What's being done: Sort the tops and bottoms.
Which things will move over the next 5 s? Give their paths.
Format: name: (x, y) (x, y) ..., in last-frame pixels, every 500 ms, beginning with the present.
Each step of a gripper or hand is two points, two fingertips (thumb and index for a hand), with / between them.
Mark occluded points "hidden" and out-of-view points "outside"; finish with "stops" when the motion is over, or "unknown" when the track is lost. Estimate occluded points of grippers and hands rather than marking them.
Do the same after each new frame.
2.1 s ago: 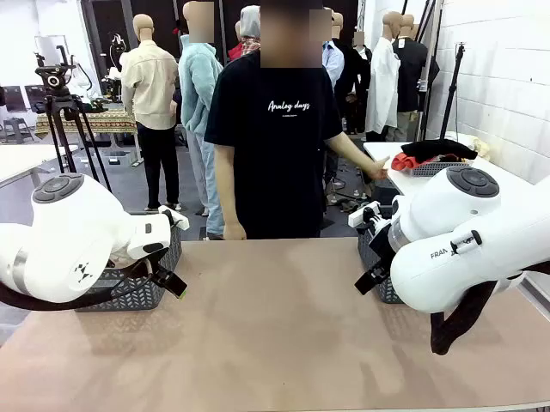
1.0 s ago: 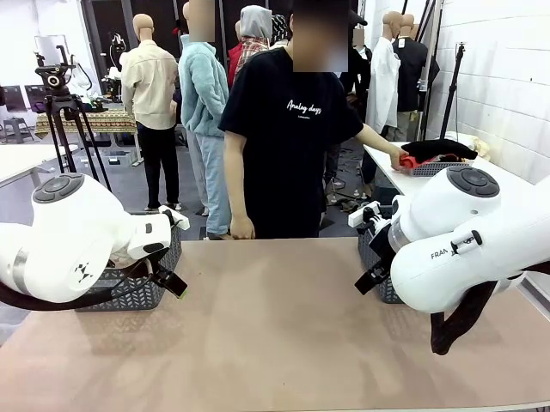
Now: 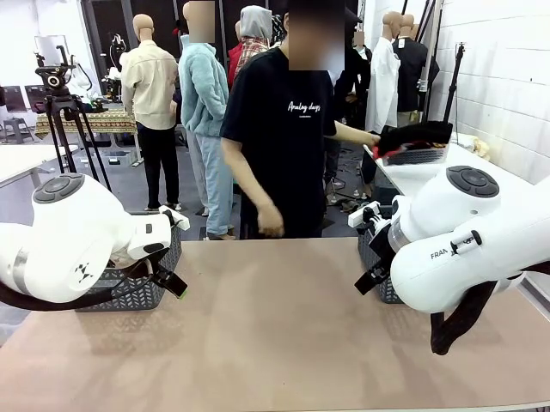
translucent white basket: (414, 153) (350, 158) (270, 193) (246, 205) (258, 212) (272, 255) (266, 233) (236, 160) (273, 122) (349, 157) (398, 160)
black garment: (415, 136) (351, 138) (281, 169) (261, 200) (269, 230) (272, 257) (267, 256) (263, 257) stops
orange garment: (404, 152) (354, 154) (282, 192) (262, 225) (266, 258) (272, 302) (271, 305) stops
black garment: hidden hidden hidden hidden (297, 259) (310, 290) stops
hand on the left: (282, 230)/(277, 236) (319, 152)/(331, 181) (238, 159)/(238, 181) (228, 158)/(224, 170) (256, 160)/(257, 167) (272, 197)/(278, 208) (261, 171)/(266, 182) (211, 115)/(211, 123) (218, 118)/(243, 137) (309, 152)/(319, 181) (269, 200)/(270, 219)
hand on the right: (381, 138)/(378, 151) (349, 128)/(345, 142) (305, 149)/(313, 159) (290, 169)/(296, 181) (300, 195)/(297, 212) (316, 245)/(323, 262) (311, 228)/(325, 256) (284, 235)/(316, 264) (341, 124)/(313, 168) (370, 138)/(363, 153) (392, 151)/(388, 168)
robot's left gripper: (182, 295)/(156, 278) (182, 295)/(156, 278) (182, 295)/(156, 278) (184, 277)/(157, 260) (172, 229)/(143, 211) (134, 190)/(106, 175) (153, 211)/(128, 195) (160, 222)/(136, 205) stops
robot's right gripper: (388, 272)/(361, 291) (388, 272)/(361, 291) (388, 272)/(361, 291) (390, 250)/(363, 270) (415, 185)/(381, 201) (452, 165)/(419, 176) (449, 189)/(421, 202) (437, 202)/(411, 215) stops

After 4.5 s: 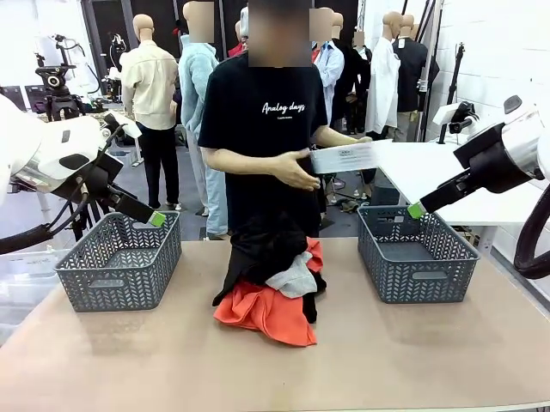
translucent white basket: (349, 157) (398, 160) (428, 161) stops
hand on the left: (309, 152)/(319, 181) (269, 200)/(270, 219) (247, 229)/(243, 240) (251, 227)/(247, 238) (253, 222)/(251, 232) outside outside outside outside outside outside
hand on the right: (370, 138)/(363, 153) (392, 151)/(388, 168) (382, 180)/(380, 196) (348, 218)/(349, 228) (348, 225)/(350, 234) outside outside outside outside outside outside
robot's left gripper: (161, 222)/(137, 205) (161, 222)/(137, 205) (161, 222)/(137, 205) (161, 222)/(137, 205) (161, 222)/(137, 205) (161, 222)/(137, 205) (161, 222)/(137, 205) (166, 223)/(142, 205) (227, 210)/(200, 200) (237, 207)/(208, 202) (256, 209)/(227, 204)

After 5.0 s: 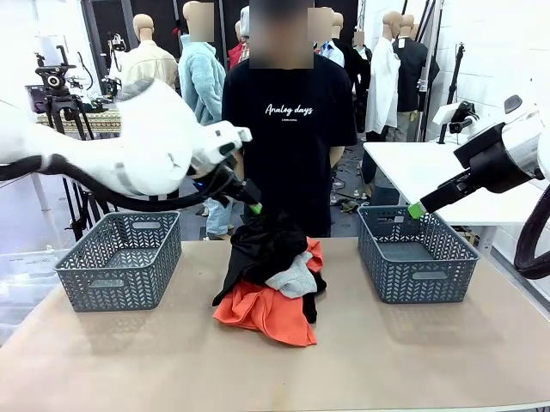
black garment: (263, 252) (263, 252) (263, 253) (263, 253) (263, 254) (262, 256) (260, 256) (260, 255) (260, 253) (260, 245) (258, 233)
robot's left gripper: (256, 209)/(227, 204) (270, 217)/(240, 209) (279, 228)/(246, 222) (285, 233)/(251, 231) (286, 240)/(252, 239) (281, 245)/(257, 243) (272, 246)/(263, 246) (269, 245)/(267, 245) (269, 245)/(267, 245) (273, 209)/(270, 209) (275, 176)/(273, 175)

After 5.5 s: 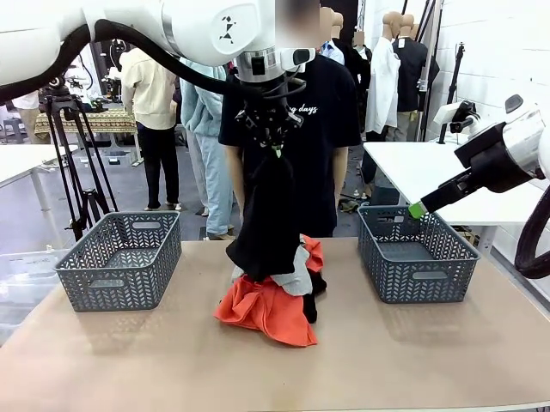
black garment: (266, 222) (264, 224) (265, 224) (270, 209) (269, 214) (269, 214) (269, 214) (269, 214) (269, 214) (269, 214) (273, 211)
hand on the right: outside (337, 234)/(342, 243) (337, 235)/(342, 244) (337, 235)/(342, 244) (342, 234)/(347, 242) (370, 207)/(375, 215) (400, 168)/(409, 180) (398, 166)/(409, 180) (391, 168)/(403, 185) (385, 170)/(398, 190) (379, 172)/(392, 191)
robot's left gripper: (277, 158)/(274, 158) (276, 160)/(274, 160) (272, 157)/(269, 157) (272, 141)/(269, 141) (272, 146)/(269, 145) stops

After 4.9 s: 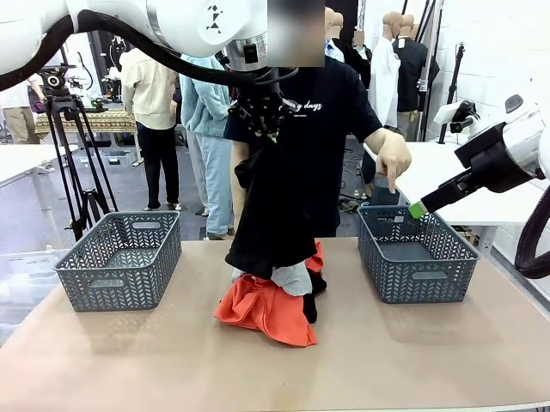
black garment: (269, 214) (288, 202) (348, 200) (337, 185) (386, 185) (419, 204) (405, 213) (405, 233) (408, 245) stops
hand on the right: (380, 173)/(393, 192) (377, 168)/(390, 188) (382, 161)/(395, 180) (382, 162)/(393, 181) (373, 156)/(384, 172) (370, 172)/(378, 185) outside outside outside outside outside
robot's left gripper: (273, 146)/(270, 145) (307, 129)/(304, 129) (331, 124)/(329, 125) (363, 107)/(360, 108) (402, 111)/(400, 112) (419, 133)/(416, 134) (414, 153)/(412, 154) (416, 205)/(414, 206) (418, 221)/(416, 222) (422, 213)/(411, 217) (427, 206)/(401, 217)

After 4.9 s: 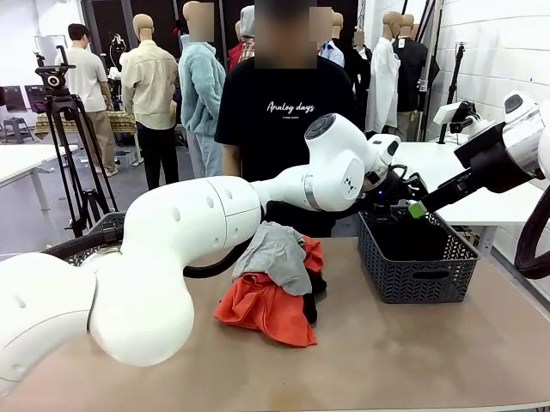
robot's left gripper: (425, 207)/(402, 216) (429, 204)/(397, 218) (429, 204)/(397, 218) (429, 204)/(397, 217) (414, 177)/(379, 186) (369, 159)/(335, 169) (369, 165)/(336, 175) (340, 161)/(305, 167) (296, 145)/(258, 145) (295, 125)/(257, 126) (295, 130)/(257, 131)

